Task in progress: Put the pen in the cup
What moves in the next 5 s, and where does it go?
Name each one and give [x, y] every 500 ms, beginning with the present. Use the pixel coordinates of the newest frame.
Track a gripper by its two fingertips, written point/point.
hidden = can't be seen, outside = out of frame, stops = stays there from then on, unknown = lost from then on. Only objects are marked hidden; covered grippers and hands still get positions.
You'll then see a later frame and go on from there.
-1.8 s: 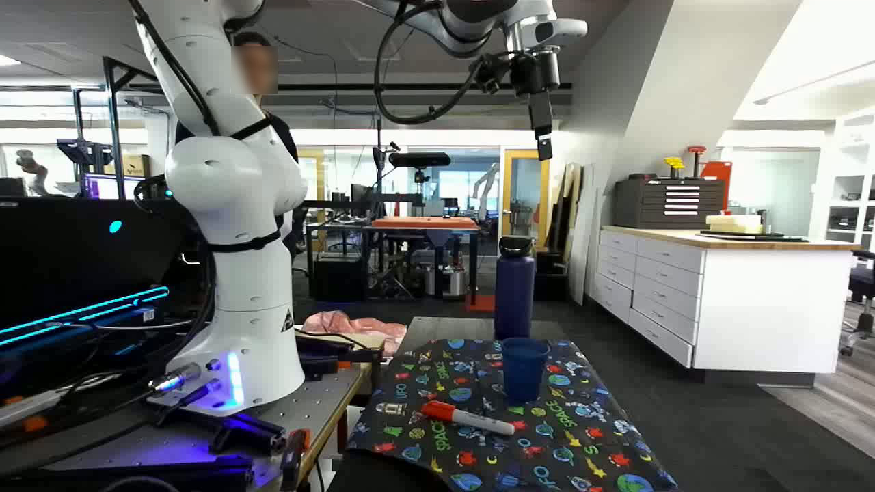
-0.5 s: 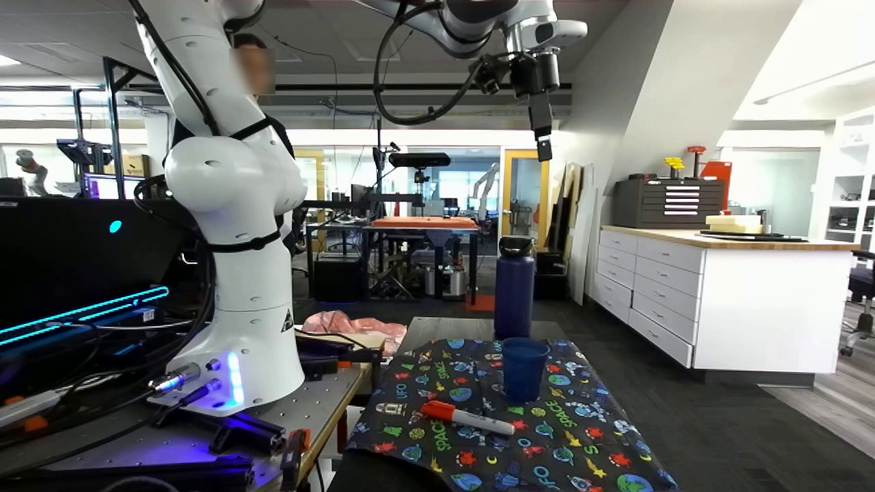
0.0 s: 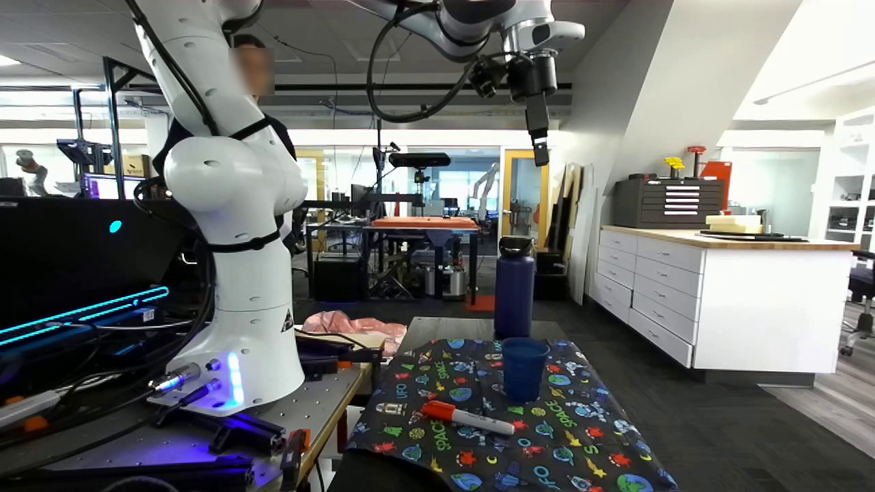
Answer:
gripper: [544, 162]/[543, 165] [530, 161]/[534, 168] [509, 178]/[521, 186] [482, 206]/[500, 212] [453, 220]/[481, 225] [430, 243]/[460, 244] [443, 245]/[470, 244] [440, 259]/[469, 255] [440, 260]/[469, 256] [437, 267]/[466, 263] [438, 268]/[464, 264]

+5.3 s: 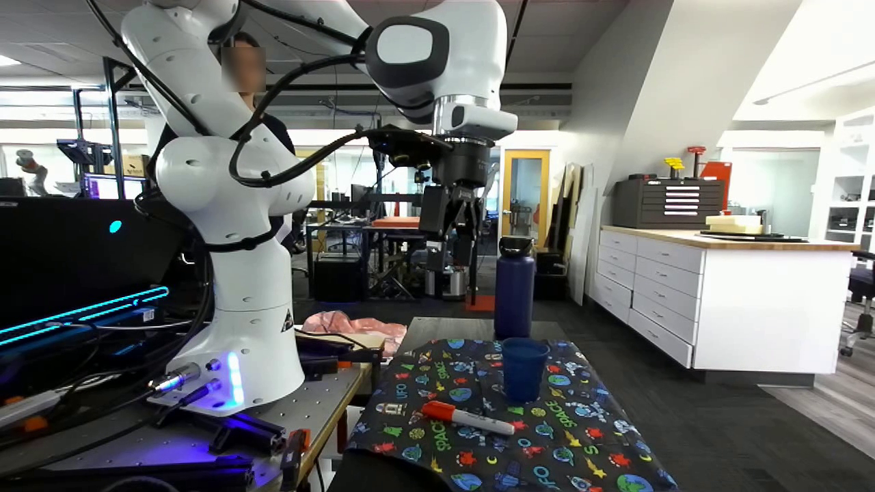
gripper: [438, 271]/[463, 266] [444, 291]/[467, 281] [447, 318]/[468, 303] [446, 321]/[468, 306] [455, 319]/[475, 304] [456, 319]/[475, 304] [455, 319]/[475, 304] [455, 319]/[475, 304] [451, 322]/[474, 307] [449, 336]/[473, 318] [444, 361]/[469, 337]

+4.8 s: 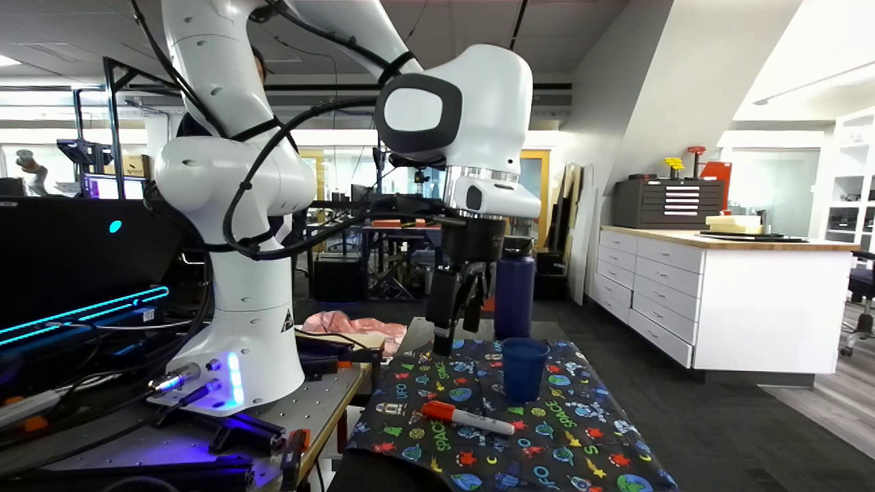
gripper: [445, 353]/[470, 331] [449, 368]/[472, 342] [459, 377]/[478, 349] [468, 385]/[485, 356] [473, 395]/[489, 365] [470, 411]/[486, 379] [468, 417]/[483, 383] [470, 414]/[484, 381] [470, 423]/[483, 389] [485, 432]/[497, 396] [487, 439]/[496, 413]

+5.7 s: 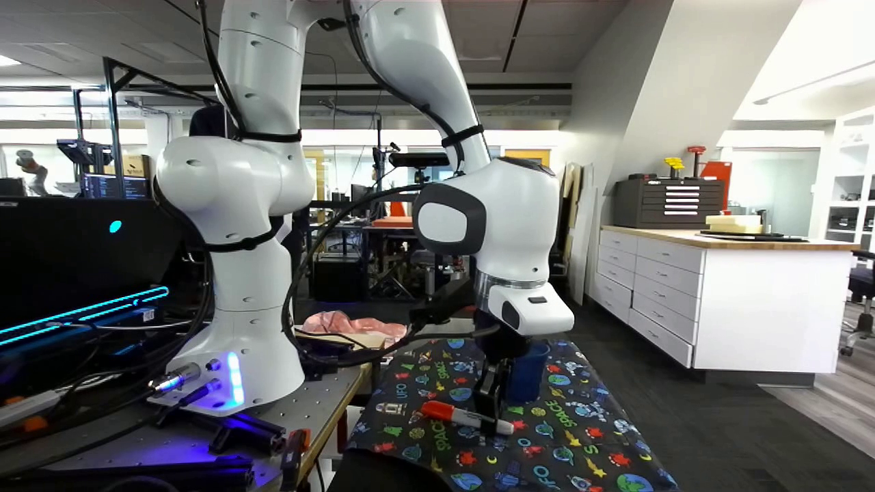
red-capped marker pen: [468, 418] [470, 418] [473, 418] [493, 404] [507, 391] [525, 379] [541, 367] [557, 355] [564, 326] [562, 304] [563, 295]
gripper: [489, 431]/[493, 421] [490, 429]/[494, 420] [497, 430]/[501, 421] [518, 414]/[521, 405] [534, 398]/[536, 390] [557, 382]/[557, 375] [575, 372]/[575, 366] [589, 349]/[588, 344] [594, 318]/[593, 313] [588, 293]/[589, 289] [590, 280]/[590, 277]

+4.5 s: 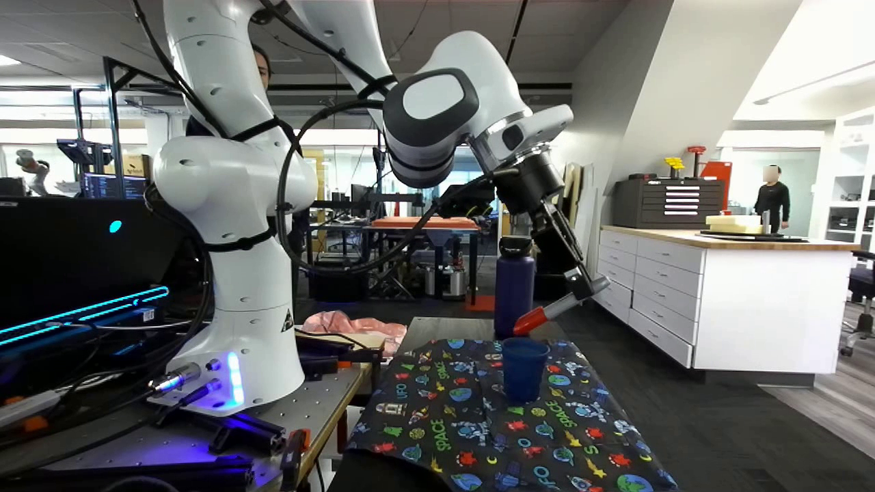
red-capped marker pen: [562, 305] [563, 296] [562, 289] [561, 277] [558, 271] [553, 273] [548, 277] [543, 279] [540, 280] [539, 283] [548, 294]
gripper: [587, 295]/[588, 291] [590, 280]/[591, 277] [585, 277]/[586, 274] [583, 262]/[584, 260] [577, 253]/[578, 252] [571, 256]/[572, 254] [565, 260]/[567, 258] [558, 262]/[559, 260] [552, 265]/[553, 263] [552, 268]/[554, 266] [559, 278]/[561, 276]

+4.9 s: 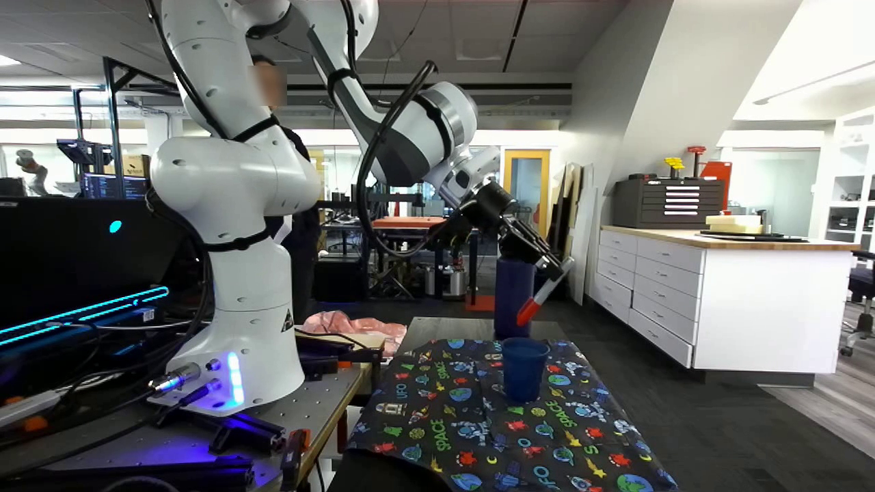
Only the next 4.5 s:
red-capped marker pen: [545, 291] [561, 309] [560, 315] [558, 321] [552, 327] [541, 338] [533, 356] stops
gripper: [558, 276]/[559, 274] [575, 293]/[576, 290] [578, 306]/[579, 303] [577, 307]/[579, 304] [565, 314]/[567, 310] [552, 319]/[554, 315] [544, 314]/[548, 306] [542, 301]/[549, 287] [538, 301]/[547, 286] [532, 305]/[542, 290]

